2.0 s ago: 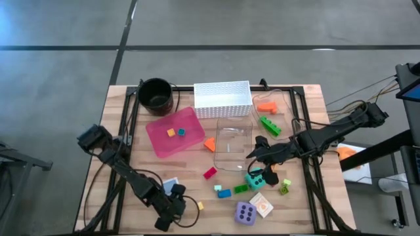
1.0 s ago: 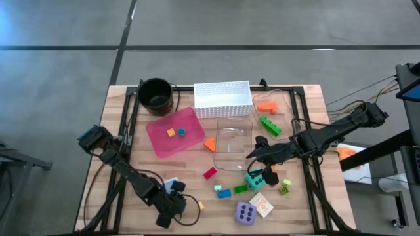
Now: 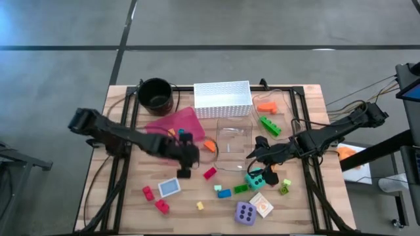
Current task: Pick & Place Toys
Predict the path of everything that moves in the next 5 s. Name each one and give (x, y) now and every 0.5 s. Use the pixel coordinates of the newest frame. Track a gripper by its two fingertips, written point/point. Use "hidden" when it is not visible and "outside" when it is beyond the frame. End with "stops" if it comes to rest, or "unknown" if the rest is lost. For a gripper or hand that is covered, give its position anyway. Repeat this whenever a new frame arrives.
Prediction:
robot's left gripper: (197, 152)/(196, 159) (180, 124)/(183, 129) (182, 121)/(185, 127) (185, 116)/(190, 125) (202, 155)/(199, 166) (204, 184)/(199, 196) (207, 201)/(200, 212) (204, 201)/(198, 210) (202, 202)/(200, 206) (199, 189)/(197, 193) (188, 134)/(189, 140)

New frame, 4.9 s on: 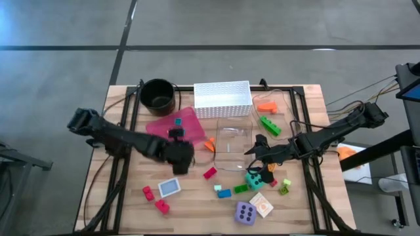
small yellow block: hidden (190, 122) (190, 123) (189, 123) hidden hidden (191, 131) stops
magenta brick: (210, 173) (210, 173) (210, 173) (210, 173) (210, 173) (210, 173) (210, 173) (210, 173) (208, 168) (208, 166) (208, 163)
robot's left gripper: (189, 144)/(189, 149) (188, 123)/(191, 126) (189, 124)/(191, 127) (188, 124)/(190, 128) (189, 123)/(192, 130) (210, 139)/(210, 150) (216, 168)/(216, 179) (221, 181)/(220, 192) (216, 181)/(216, 189) (218, 185)/(217, 189) (224, 186)/(221, 195)

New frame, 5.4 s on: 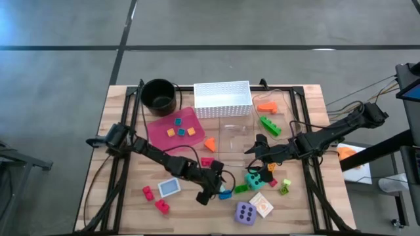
small mint block: (221, 188) (222, 188) (222, 188) (223, 186) (214, 172) (193, 145) (180, 131) stops
robot's left gripper: (225, 183)/(220, 193) (225, 184)/(219, 194) (223, 185)/(221, 191) (224, 185)/(222, 191) (216, 173)/(215, 178) (192, 139)/(194, 144) (178, 127)/(182, 131) (178, 125)/(183, 131) (182, 123)/(188, 130) stops
robot's right gripper: (246, 168)/(245, 154) (246, 168)/(245, 154) (246, 168)/(245, 154) (246, 168)/(245, 154) (246, 168)/(245, 154) (246, 168)/(245, 154) (246, 168)/(245, 154) (245, 167)/(245, 154) (241, 179)/(238, 165) (239, 195)/(235, 180) (239, 198)/(237, 184)

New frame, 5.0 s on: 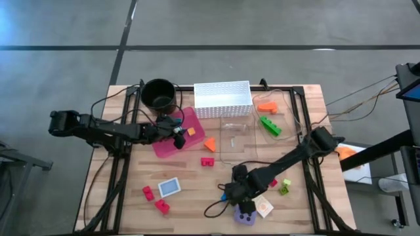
robot's right gripper: (239, 198)/(237, 184) (240, 200)/(237, 186) (239, 197)/(238, 189) (239, 196)/(238, 189) (240, 195)/(239, 188) (256, 160)/(256, 153) (272, 126)/(276, 120) (275, 121)/(279, 116) (277, 123)/(280, 118) (275, 123)/(279, 115) (273, 119)/(278, 110)

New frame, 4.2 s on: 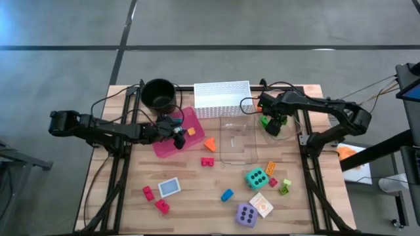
robot's right gripper: (276, 123)/(279, 118) (275, 121)/(280, 113) (269, 123)/(273, 114) (256, 160)/(251, 147) (239, 185)/(232, 172) (233, 200)/(226, 189) (231, 206)/(224, 196) (232, 201)/(225, 191) (231, 199)/(226, 188) stops

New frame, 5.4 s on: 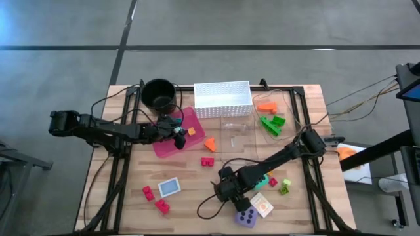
blue brick: hidden hidden (259, 136) (279, 117) (282, 120) hidden hidden (289, 130) hidden (289, 130) (289, 130)
robot's right gripper: (231, 196)/(227, 189) (236, 184)/(232, 176) (264, 141)/(266, 133) (281, 122)/(286, 117) (286, 130)/(291, 125) (283, 134)/(287, 129) (281, 134)/(287, 125) (273, 126)/(280, 117) (268, 141)/(271, 131) (276, 167)/(280, 156) (279, 172)/(280, 160)

